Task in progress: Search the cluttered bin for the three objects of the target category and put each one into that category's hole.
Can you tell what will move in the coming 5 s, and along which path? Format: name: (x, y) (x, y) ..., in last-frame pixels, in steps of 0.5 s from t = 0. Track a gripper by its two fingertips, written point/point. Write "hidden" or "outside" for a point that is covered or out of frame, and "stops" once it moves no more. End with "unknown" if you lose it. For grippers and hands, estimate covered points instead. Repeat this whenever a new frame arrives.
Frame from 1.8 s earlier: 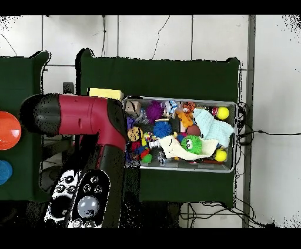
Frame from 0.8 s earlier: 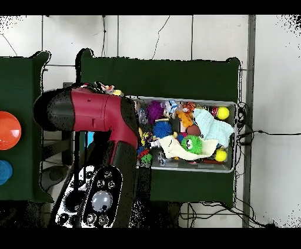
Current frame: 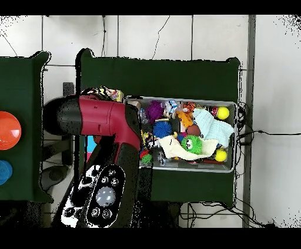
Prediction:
multicoloured candy packet: (111, 97) (112, 102) (109, 104) (105, 105) (101, 108) (101, 108) (103, 106) (104, 104) stops
gripper: (111, 98)/(111, 98) (114, 105)/(114, 105) (106, 108)/(106, 108) (99, 113)/(99, 113) (99, 115)/(99, 115) (101, 115)/(101, 115) (106, 113)/(106, 113) (108, 112)/(108, 112) (110, 114)/(110, 114) (110, 113)/(110, 113) (107, 111)/(107, 111)

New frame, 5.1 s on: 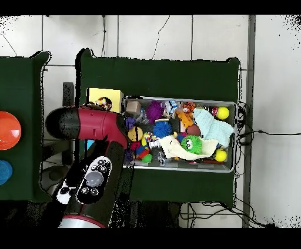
gripper: (107, 111)/(107, 111) (105, 106)/(105, 106) (109, 105)/(109, 105) (113, 99)/(113, 99) (113, 99)/(113, 99) (110, 99)/(113, 102) (108, 99)/(114, 103) (111, 100)/(112, 100) (115, 99)/(115, 99) (111, 103)/(111, 103) (106, 101)/(106, 101)

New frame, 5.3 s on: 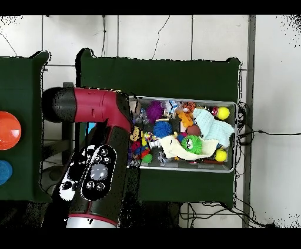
gripper: (103, 98)/(103, 98) (105, 95)/(106, 96) (102, 89)/(111, 95) (103, 91)/(112, 97) (107, 96)/(116, 102) (138, 77)/(148, 86) (171, 65)/(182, 72) (157, 81)/(167, 86) (144, 94)/(153, 99) (156, 98)/(165, 103) (158, 103)/(167, 108)

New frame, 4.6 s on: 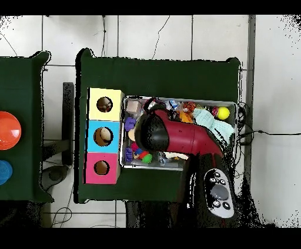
gripper: (159, 99)/(167, 104) (153, 104)/(161, 108) (141, 109)/(150, 112) (150, 114)/(158, 118) (145, 119)/(153, 124) (135, 127)/(142, 132) (137, 132)/(144, 137) (138, 135)/(145, 140) (142, 138)/(149, 143) (148, 140)/(155, 146) (153, 132)/(160, 137)

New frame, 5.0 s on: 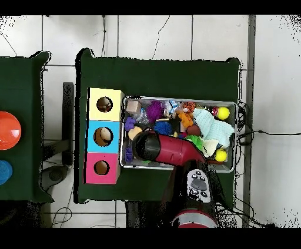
gripper: (153, 132)/(160, 137) (155, 122)/(162, 128) (158, 122)/(166, 128) (162, 124)/(169, 129) (156, 126)/(163, 132) (145, 132)/(152, 137) (144, 133)/(151, 139) (144, 135)/(151, 140) (146, 133)/(152, 138) (146, 132)/(153, 137) (152, 133)/(156, 135)

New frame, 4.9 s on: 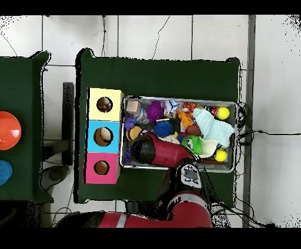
multicoloured candy packet: hidden hidden hidden hidden hidden hidden hidden hidden (103, 95) (103, 89) (115, 92)
gripper: (151, 132)/(156, 136) (158, 134)/(158, 134) (158, 134)/(158, 134) (152, 144)/(152, 144) (152, 141)/(152, 141) (146, 134)/(146, 134) (134, 121)/(134, 121) (114, 101)/(114, 101) (103, 94)/(103, 94) (102, 85)/(102, 85) (117, 90)/(117, 90)

